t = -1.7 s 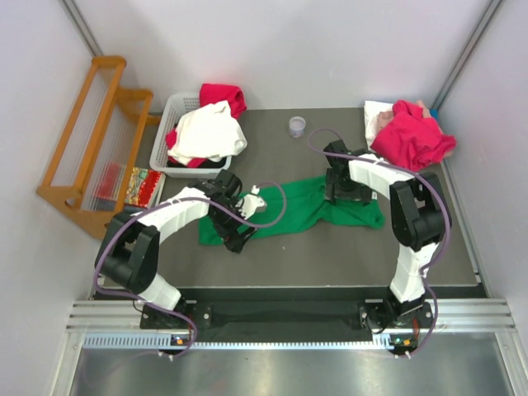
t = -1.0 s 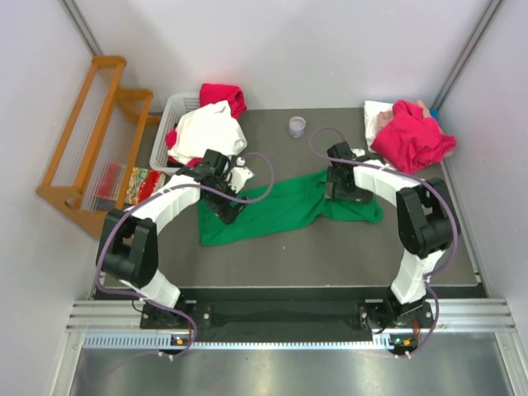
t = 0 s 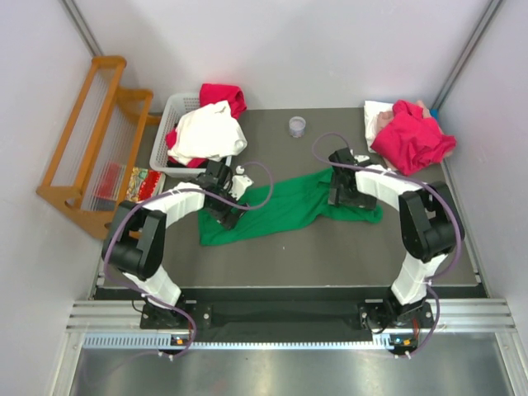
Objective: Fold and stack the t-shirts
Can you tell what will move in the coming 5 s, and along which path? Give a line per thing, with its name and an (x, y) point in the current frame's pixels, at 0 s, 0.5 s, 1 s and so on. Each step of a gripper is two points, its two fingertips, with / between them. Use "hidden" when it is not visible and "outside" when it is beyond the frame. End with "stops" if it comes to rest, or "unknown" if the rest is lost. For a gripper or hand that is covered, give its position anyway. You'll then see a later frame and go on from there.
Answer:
robot's left gripper: (215, 210)/(233, 227) (217, 210)/(233, 228) (229, 210)/(240, 233) (241, 215)/(246, 240) (266, 237)/(265, 263) (276, 243)/(277, 267) (213, 194)/(227, 207) (193, 201)/(210, 213) (182, 203)/(202, 207) (163, 206)/(184, 202) (160, 210)/(179, 205)
robot's right gripper: (339, 205)/(367, 209) (338, 201)/(365, 203) (336, 193)/(362, 195) (327, 178)/(353, 180) (319, 170)/(345, 171) (316, 168)/(342, 169) (311, 152)/(339, 150) (274, 227)/(300, 209) (251, 278)/(270, 252) (251, 293)/(265, 264) (230, 293)/(243, 265)

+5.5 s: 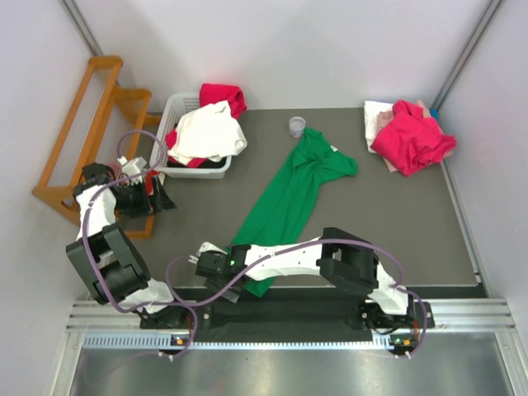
green t-shirt: (284, 209) (284, 209) (284, 209) (283, 214) (283, 215) (285, 216) (288, 215) (293, 206) (294, 202) (296, 198) (297, 196)
robot's right gripper: (235, 290)/(249, 264) (235, 287)/(249, 264) (235, 290)/(247, 266) (236, 287)/(241, 275) (237, 286)/(240, 277) (243, 285)/(244, 284) (252, 278)/(252, 277) (275, 240)/(275, 239) (272, 219)/(273, 218) (288, 200)/(289, 200) (292, 200)/(293, 200)

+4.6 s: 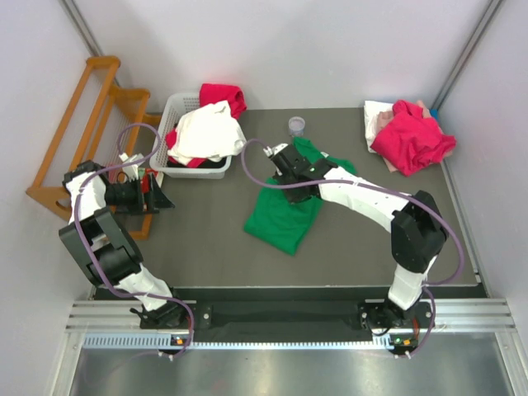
robot's left gripper: (159, 210)/(174, 206) (159, 211)/(174, 207) (159, 211)/(174, 208) (160, 211)/(174, 208) (205, 215)/(218, 223) (218, 217)/(232, 226) (233, 224)/(245, 232) (240, 221)/(252, 230) (244, 220)/(256, 228) (234, 217)/(251, 231) (209, 176)/(230, 196)
robot's right gripper: (291, 196)/(292, 196) (293, 202)/(294, 201) (293, 202)/(305, 197) (289, 178)/(314, 169) (287, 216)/(314, 206) (282, 239)/(307, 234) (279, 247)/(303, 242) (281, 250)/(302, 246) (282, 249)/(303, 246) (282, 245)/(301, 242) (286, 242)/(306, 239)

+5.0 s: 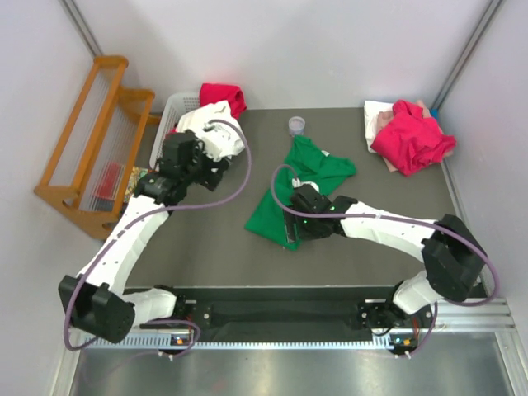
green t-shirt: (298, 193) (298, 193) (298, 193) (298, 193) (298, 193) (298, 193) (299, 193) (300, 193) (300, 192) (303, 196) (307, 204)
robot's left gripper: (195, 157)/(220, 174) (201, 191)/(223, 209) (221, 212)/(239, 228) (238, 214)/(254, 230) (242, 215)/(258, 228) (243, 224)/(257, 236) (245, 225)/(257, 236) (247, 224)/(258, 234) (249, 225)/(253, 229) (247, 226)/(251, 230) (249, 238)/(259, 252)
robot's right gripper: (288, 239)/(309, 235) (284, 235)/(312, 229) (282, 248)/(309, 242) (282, 244)/(305, 240) (282, 245)/(303, 241) (282, 246)/(303, 242) (283, 245)/(303, 241) (286, 244)/(301, 242) (291, 244)/(297, 243) (307, 253)/(307, 253) (309, 259)/(310, 259)

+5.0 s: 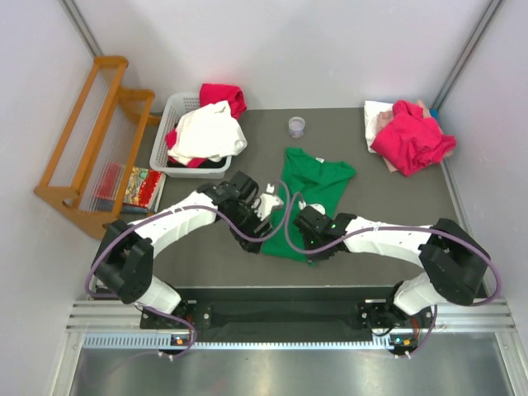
green t-shirt: (307, 205) (309, 205) (309, 205) (308, 205) (305, 208) (295, 217) (295, 210) (296, 208) (297, 204) (298, 200) (298, 200)
robot's left gripper: (249, 238)/(259, 252) (259, 246)/(267, 256) (260, 245)/(270, 253) (265, 249)/(265, 249) (265, 248)/(265, 248) (259, 253)/(259, 253) (279, 201)/(279, 201) (278, 190)/(278, 190) (273, 191)/(279, 196) (261, 178)/(276, 186) (257, 158)/(276, 169)
robot's right gripper: (309, 259)/(310, 259) (306, 259)/(307, 259) (306, 259)/(307, 259) (306, 259)/(306, 259) (309, 256)/(309, 256) (309, 261)/(309, 261) (320, 222)/(320, 222) (315, 206)/(316, 206) (313, 193)/(314, 193) (303, 185)/(321, 185) (313, 173)/(335, 172)

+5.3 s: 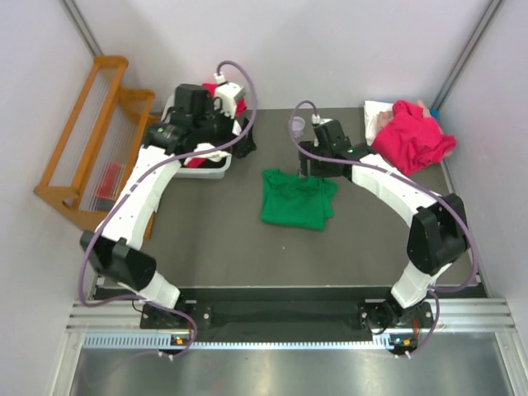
robot's left gripper: (233, 134)/(256, 147) (220, 147)/(245, 160) (218, 151)/(243, 165) (244, 162)/(266, 179) (268, 200)/(287, 215) (277, 202)/(296, 216) (268, 207)/(289, 220) (270, 206)/(291, 220) (236, 145)/(261, 156) (222, 155)/(248, 166) (224, 155)/(249, 167)
robot's right gripper: (300, 174)/(321, 173) (284, 192)/(303, 190) (297, 187)/(314, 188) (302, 174)/(322, 176) (319, 193)/(340, 198) (321, 176)/(341, 181) (316, 182)/(336, 187) (316, 182)/(337, 188) (315, 196)/(337, 200) (319, 184)/(342, 188) (317, 185)/(339, 190)

